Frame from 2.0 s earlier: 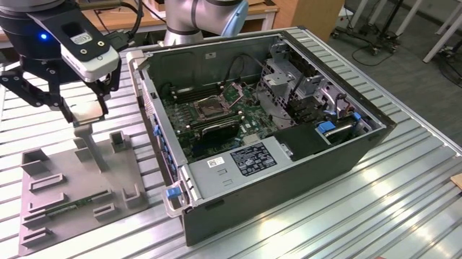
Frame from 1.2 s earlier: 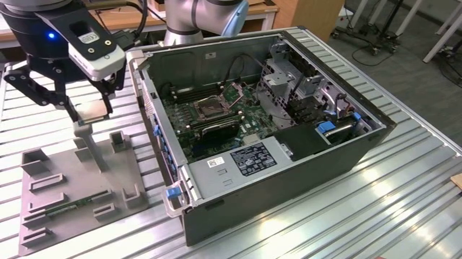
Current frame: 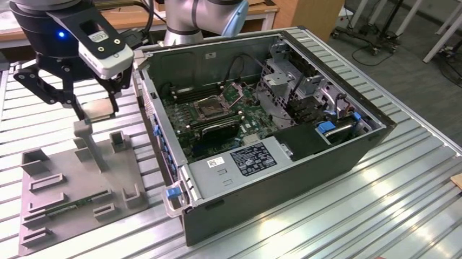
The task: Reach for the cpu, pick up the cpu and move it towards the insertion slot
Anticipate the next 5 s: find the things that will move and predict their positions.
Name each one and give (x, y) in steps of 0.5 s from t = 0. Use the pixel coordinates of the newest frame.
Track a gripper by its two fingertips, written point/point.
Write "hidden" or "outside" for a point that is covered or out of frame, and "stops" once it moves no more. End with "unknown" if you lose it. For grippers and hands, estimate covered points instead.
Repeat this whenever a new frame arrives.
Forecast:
square silver CPU: (98, 109) (99, 109) (99, 109) (100, 109) (103, 108) (109, 107) (114, 106) (118, 105) (122, 104) stops
black two-finger gripper: (83, 118)/(116, 109) (84, 118)/(117, 109) (84, 118)/(117, 109) (85, 118)/(118, 109) (88, 117)/(121, 108) (94, 116)/(126, 107) (99, 115)/(131, 106) (103, 114)/(135, 105) (108, 113)/(139, 104) stops

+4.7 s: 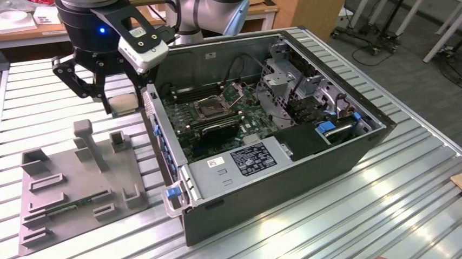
square silver CPU: (123, 104) (125, 104) (127, 103) (129, 103) (131, 103) (132, 102) (134, 102) (135, 102) stops
black two-finger gripper: (109, 113)/(141, 104) (111, 112)/(142, 104) (113, 112)/(144, 103) (114, 112)/(145, 103) (116, 111)/(147, 103) (118, 111)/(149, 102) (119, 110)/(150, 102) (121, 110)/(152, 102) stops

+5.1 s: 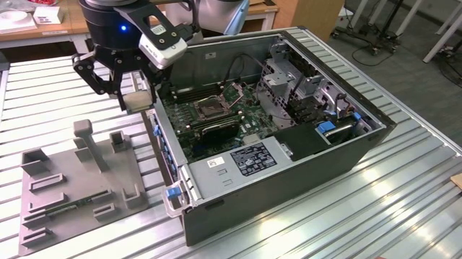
square silver CPU: (138, 101) (138, 101) (139, 101) (140, 101) (141, 100) (142, 100) (143, 100) (143, 99) (145, 99) (147, 99) (149, 99)
black two-finger gripper: (123, 109)/(154, 101) (125, 109)/(155, 101) (125, 109)/(156, 101) (126, 109)/(157, 101) (127, 109)/(157, 100) (128, 109)/(158, 100) (129, 108)/(159, 100) (130, 108)/(160, 99) (131, 107)/(161, 99) (133, 107)/(163, 99) (135, 107)/(165, 99)

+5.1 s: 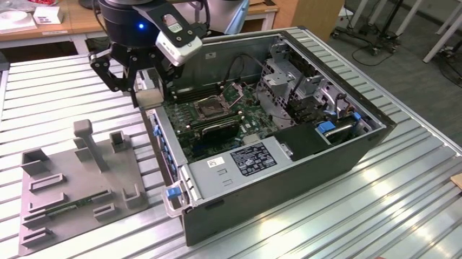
square silver CPU: (149, 99) (152, 98) (154, 97) (156, 96) (158, 96) (158, 96) (159, 96) (160, 95) (161, 95) stops
black two-finger gripper: (136, 106)/(165, 99) (138, 106)/(168, 98) (141, 106)/(170, 97) (143, 105)/(172, 96) (144, 105)/(173, 96) (145, 104)/(174, 96) (146, 104)/(175, 96) (147, 103)/(176, 95) (148, 103)/(177, 95) stops

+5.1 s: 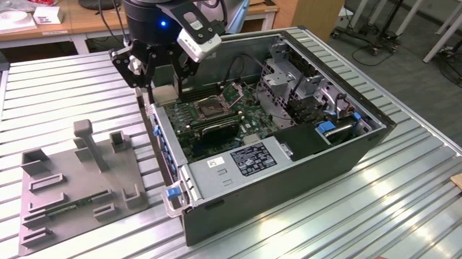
square silver CPU: (165, 94) (165, 94) (166, 94) (167, 94) (168, 94) (171, 93) (175, 92) (178, 91) (181, 91) (185, 90) (187, 90)
black two-finger gripper: (152, 102)/(180, 94) (152, 102)/(181, 94) (153, 102)/(181, 94) (154, 102)/(182, 94) (155, 101)/(183, 94) (158, 101)/(186, 93) (162, 100)/(190, 92) (166, 99)/(193, 91) (170, 98)/(196, 91) (173, 97)/(200, 90) (176, 97)/(202, 90)

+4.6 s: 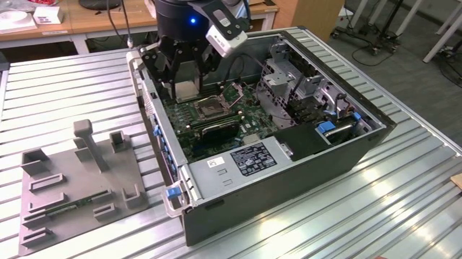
square silver CPU: (186, 90) (188, 89) (189, 89) (190, 89) (190, 89) (195, 88) (201, 87) (205, 86) stops
black two-finger gripper: (174, 97)/(201, 90) (176, 97)/(202, 89) (178, 96)/(204, 89) (178, 96)/(204, 89) (179, 96)/(205, 89) (184, 95)/(210, 88) (190, 94)/(215, 87) (194, 93)/(219, 86) stops

